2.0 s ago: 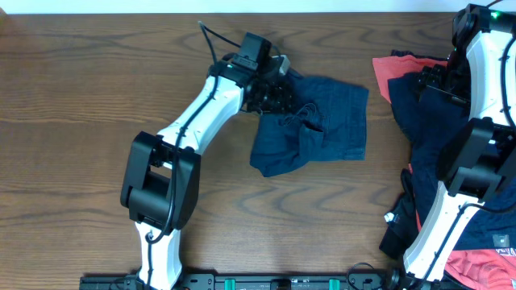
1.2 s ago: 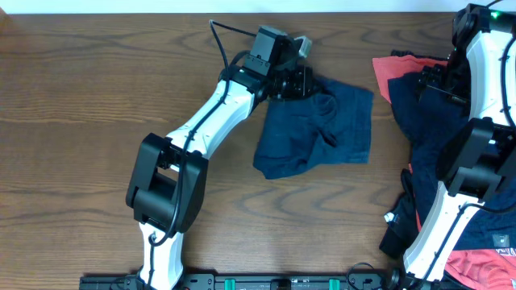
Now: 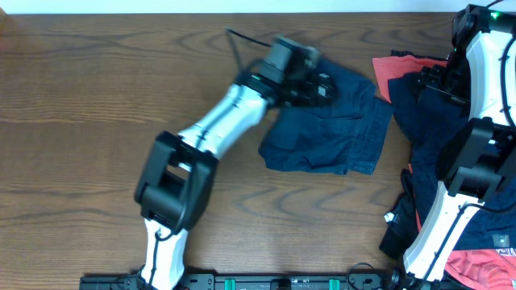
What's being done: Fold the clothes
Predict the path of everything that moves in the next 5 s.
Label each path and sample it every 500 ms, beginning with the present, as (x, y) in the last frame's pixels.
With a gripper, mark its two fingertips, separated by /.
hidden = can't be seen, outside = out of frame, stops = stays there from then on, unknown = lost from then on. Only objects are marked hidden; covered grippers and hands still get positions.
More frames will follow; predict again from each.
navy blue shorts: (329, 121) (329, 121) (332, 122) (311, 111) (270, 89) (281, 89) (284, 86) (249, 73) (169, 66) (85, 87) (53, 123)
robot's left gripper: (302, 95)/(332, 91) (281, 106)/(306, 101) (298, 118)/(300, 117) (268, 102)/(269, 102) (237, 96)/(241, 91) (249, 98)/(257, 90) (261, 96)/(261, 95) (240, 61)/(241, 61) (149, 51)/(149, 51) (63, 74)/(63, 73) (43, 118)/(43, 117)
robot's right gripper: (420, 101)/(460, 116) (419, 103)/(459, 118) (419, 103)/(459, 118) (419, 105)/(459, 119) (406, 101)/(446, 113) (399, 101)/(440, 111) (380, 100)/(421, 106) (371, 98)/(411, 103) (369, 100)/(409, 105) (359, 105)/(399, 109) (346, 108)/(386, 110)

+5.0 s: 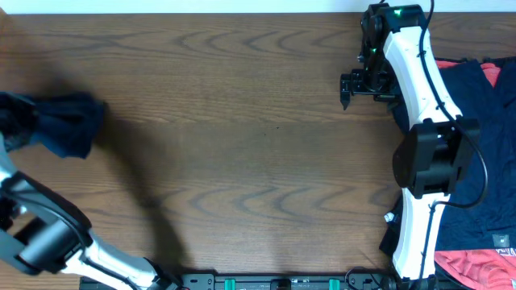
navy blue shorts: (53, 123) (63, 122) (69, 100) (58, 72) (55, 66) stops
robot's left gripper: (43, 118)/(43, 117) (71, 136)/(71, 135) (78, 116)/(78, 115) (61, 78)/(61, 77) (52, 91)/(60, 75) (60, 100)/(67, 86) (39, 115)/(49, 84) (32, 89)/(32, 88) (62, 100)/(62, 100) (78, 127)/(79, 127) (59, 88)/(59, 87)
robot's right gripper: (346, 108)/(386, 110) (344, 109)/(383, 111) (344, 111)/(384, 114) (341, 115)/(381, 117) (337, 116)/(377, 117) (335, 111)/(374, 111) (335, 112)/(374, 111) (331, 112)/(369, 112) (318, 120)/(356, 119) (313, 123)/(351, 120) (313, 120)/(350, 118)

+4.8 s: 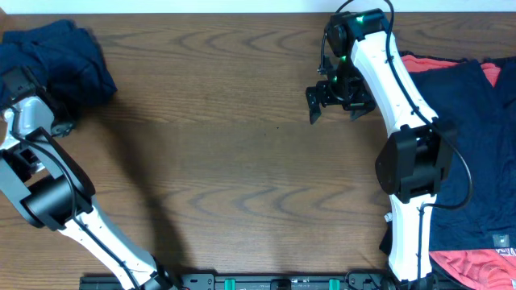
navy blue shorts: (55, 67) (55, 66) (55, 67) (56, 72) (59, 85) stops
robot's left gripper: (78, 114)/(78, 113) (21, 45)/(21, 44) (52, 74)/(53, 74) (70, 104)/(70, 104) (76, 116)/(77, 115) (60, 77)/(60, 76) (57, 86)/(58, 85) (70, 106)/(70, 106) (54, 88)/(55, 85) (69, 83)/(76, 51) (62, 74)/(70, 39)
robot's right gripper: (313, 121)/(350, 119) (316, 120)/(354, 118) (312, 121)/(350, 121) (310, 121)/(347, 122) (310, 121)/(347, 122) (311, 121)/(348, 120) (311, 122)/(348, 121) (311, 122)/(348, 121) (312, 122)/(349, 121) (330, 79)/(370, 76) (379, 32)/(422, 34)

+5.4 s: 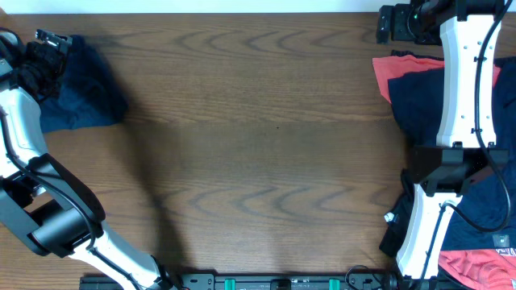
robot's left gripper: (63, 74)/(70, 40) (76, 79)/(84, 44) (82, 83)/(90, 49) (92, 86)/(101, 51) stops
robot's right gripper: (379, 34)/(423, 36) (380, 33)/(424, 35) (453, 16)/outside (458, 183)/outside (453, 225)/outside (453, 225)/outside outside (425, 205)/(492, 193) (367, 165)/(413, 153) (350, 173)/(390, 158) (349, 173)/(389, 158)

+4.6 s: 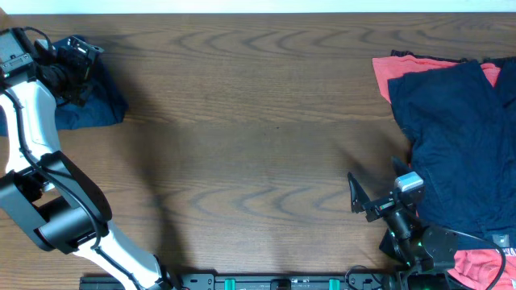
robot's left gripper: (93, 86)/(103, 52) (93, 86)/(103, 52) (93, 86)/(103, 52) (81, 116)/(102, 84) outside/(25, 34) outside/(14, 59) (48, 180)/(93, 153) (81, 177)/(120, 155) stops

